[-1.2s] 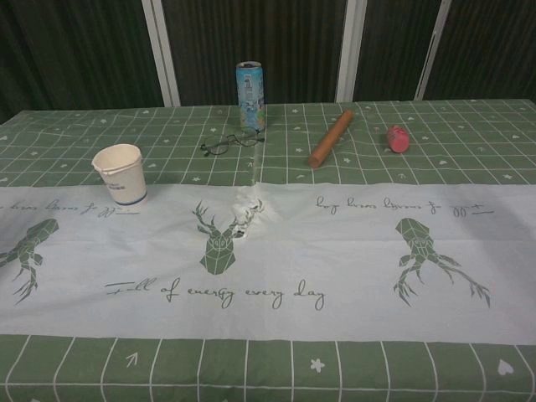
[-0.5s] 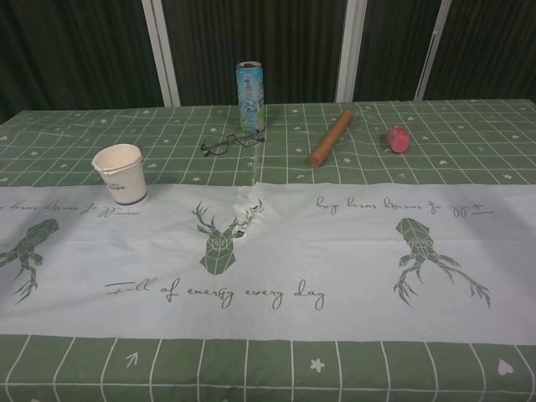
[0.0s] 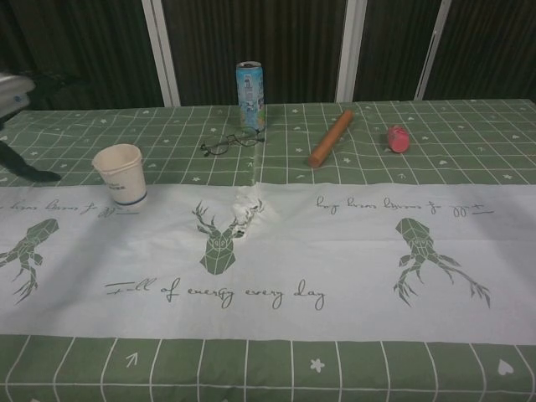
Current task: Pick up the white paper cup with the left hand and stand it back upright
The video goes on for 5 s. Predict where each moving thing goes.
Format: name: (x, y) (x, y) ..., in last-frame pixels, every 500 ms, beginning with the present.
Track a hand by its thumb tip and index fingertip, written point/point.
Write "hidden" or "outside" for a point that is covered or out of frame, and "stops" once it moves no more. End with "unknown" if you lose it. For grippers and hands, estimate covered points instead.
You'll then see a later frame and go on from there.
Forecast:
white paper cup: (121, 174) (121, 174) (121, 174) (121, 174) (121, 174) (124, 168) (149, 161) (142, 182) (129, 204) stops
left robot hand: (60, 178)/(82, 80) (129, 192)/(159, 115) (133, 198)/(164, 127) (123, 201)/(156, 135) (119, 197)/(148, 141) (120, 183)/(139, 139) (145, 174)/(147, 133) (139, 191)/(144, 144) (127, 209)/(138, 152) (112, 209)/(135, 142) (93, 217)/(136, 145)

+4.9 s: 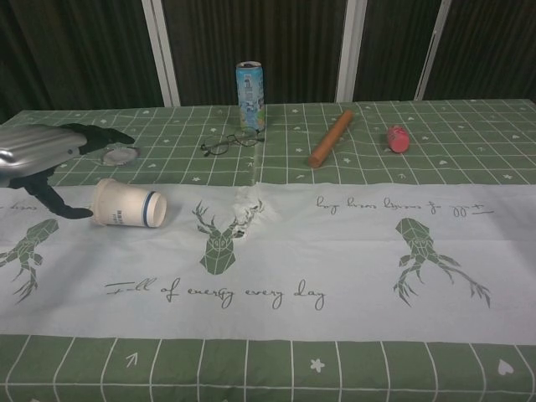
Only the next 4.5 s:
white paper cup: (128, 204) (128, 204) (128, 204) (128, 204) (128, 204) (131, 197) (141, 175) (126, 171) (117, 187) (121, 203)
left robot hand: (92, 214)/(134, 141) (99, 231)/(143, 162) (126, 234)/(166, 168) (132, 235)/(167, 174) (136, 233)/(161, 190) (142, 221)/(159, 181) (159, 191)/(162, 146) (146, 177)/(132, 131) (135, 192)/(120, 148) (137, 206)/(133, 162)

